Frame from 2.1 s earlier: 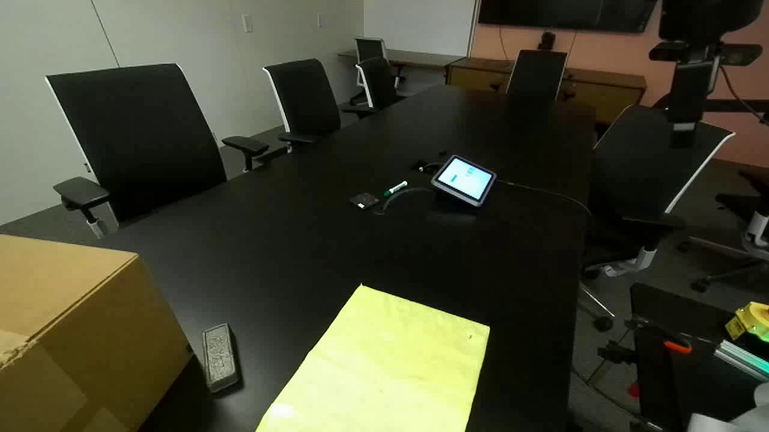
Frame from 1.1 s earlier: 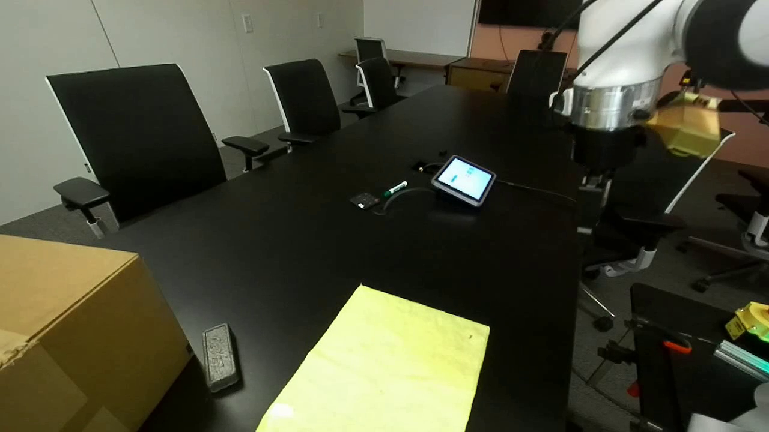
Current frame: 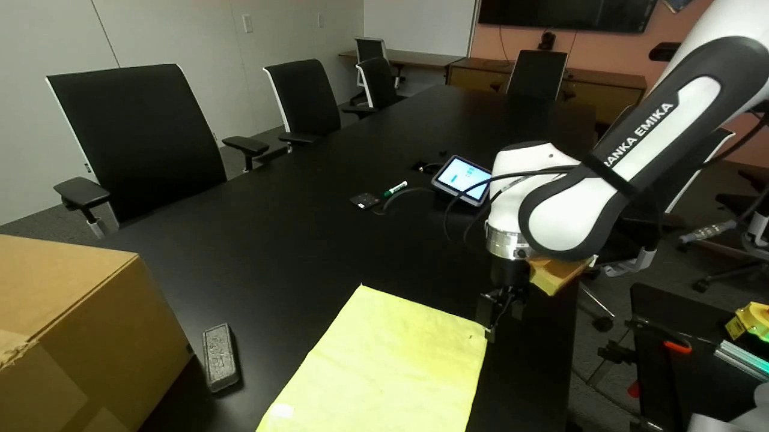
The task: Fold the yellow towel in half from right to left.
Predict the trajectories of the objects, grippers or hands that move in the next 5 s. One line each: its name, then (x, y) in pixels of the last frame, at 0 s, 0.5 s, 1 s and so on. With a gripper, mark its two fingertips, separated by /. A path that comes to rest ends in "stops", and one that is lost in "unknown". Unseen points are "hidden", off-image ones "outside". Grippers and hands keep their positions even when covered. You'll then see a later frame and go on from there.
yellow towel: (382, 378) (382, 378) (382, 378) (382, 378) (383, 378) (385, 379) (388, 379) (390, 379) (389, 372) (388, 363) (386, 361)
gripper: (516, 318)/(492, 339) (499, 323)/(473, 344) (495, 327)/(471, 348) (489, 320)/(465, 339) (484, 320)/(461, 339) (481, 324)/(464, 340) (476, 339)/(472, 343) (480, 342)/(478, 346) (464, 318)/(462, 322) (439, 284)/(437, 287) (434, 277)/(432, 281)

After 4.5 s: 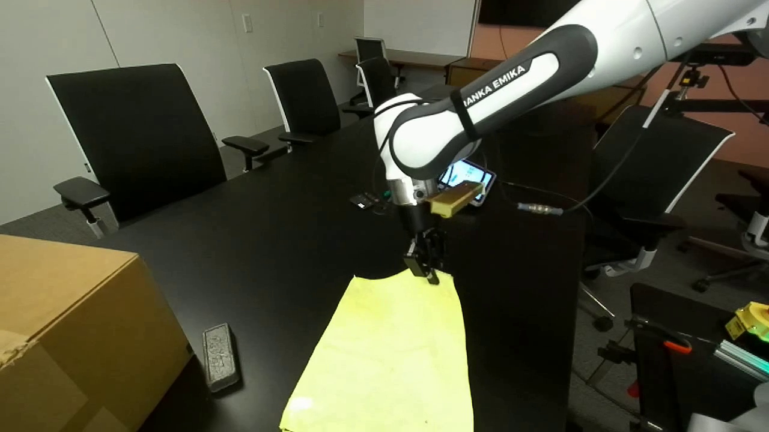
yellow towel: (388, 362) (386, 361) (383, 359) (381, 358) (378, 369) (376, 380) (375, 387) stops
gripper: (438, 282)/(436, 285) (434, 279)/(431, 282) (421, 288)/(419, 293) (389, 269)/(388, 274) (384, 304)/(385, 311) (387, 315)/(389, 321) (393, 311)/(396, 318) (407, 323)/(415, 334) (413, 308)/(441, 348) (410, 282)/(426, 331) (398, 292)/(392, 342)

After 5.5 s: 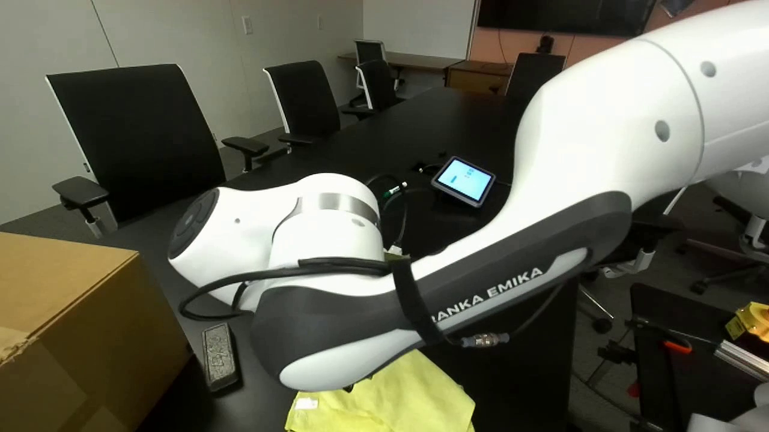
gripper: (385, 316)/(367, 370) (377, 346)/(354, 404) (341, 361)/(310, 421) (333, 373)/outside (333, 396)/outside (341, 402)/outside (347, 407)/outside (356, 392)/outside (371, 402)/outside (376, 393)/outside (370, 394)/outside

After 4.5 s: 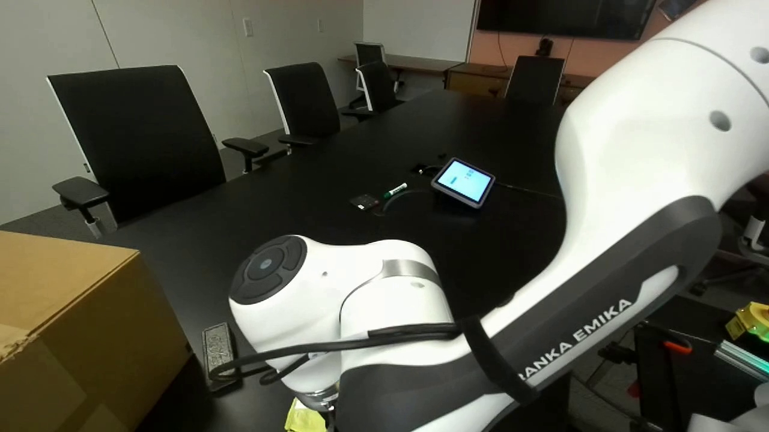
gripper: (376, 393)/outside (370, 394)/outside (370, 389)/outside (373, 391)/outside (373, 386)/outside (368, 386)/outside (363, 382)/outside (357, 388)/(343, 420) (356, 391)/(344, 419) (356, 398)/(346, 421) (355, 398)/(346, 419)

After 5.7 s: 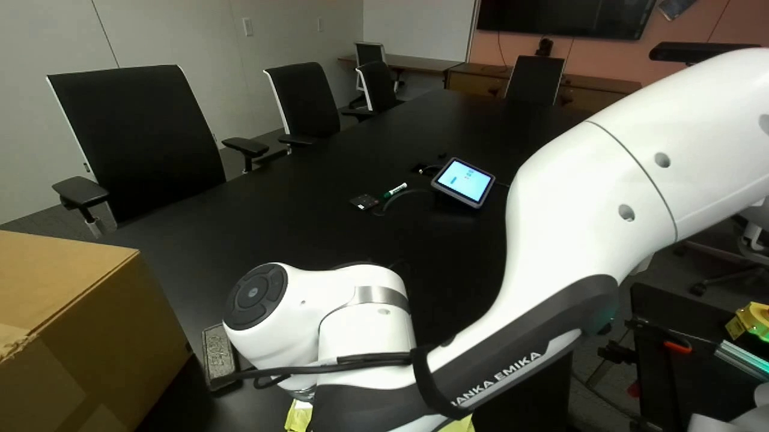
yellow towel: (380, 396) (380, 396) (380, 396) (378, 397) (371, 401) (363, 412) hidden (359, 426) stops
gripper: (355, 393)/(346, 415) (353, 395)/(348, 410) (351, 397)/(348, 403) (344, 396)/(343, 397) (332, 394)/(331, 395) (312, 402)/(311, 403) outside outside outside (351, 319)/(337, 374) (401, 271)/(385, 310)

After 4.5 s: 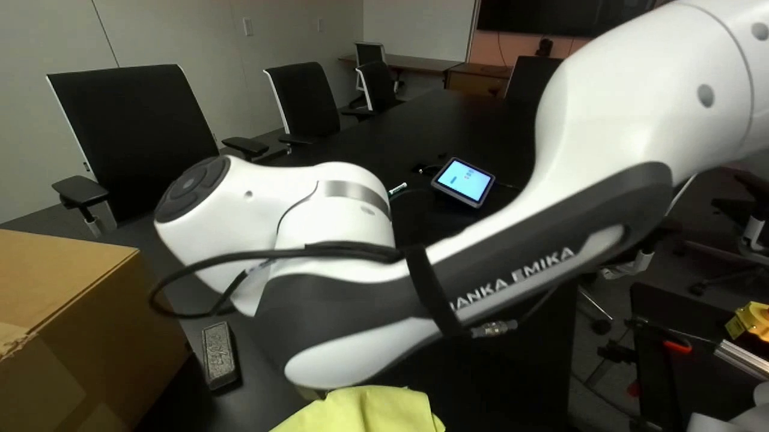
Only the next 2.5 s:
gripper: (347, 325)/(334, 381) (397, 272)/(382, 312) (453, 255)/(434, 289) (510, 239)/(490, 273) (571, 227)/(550, 260) (596, 206)/(573, 234)

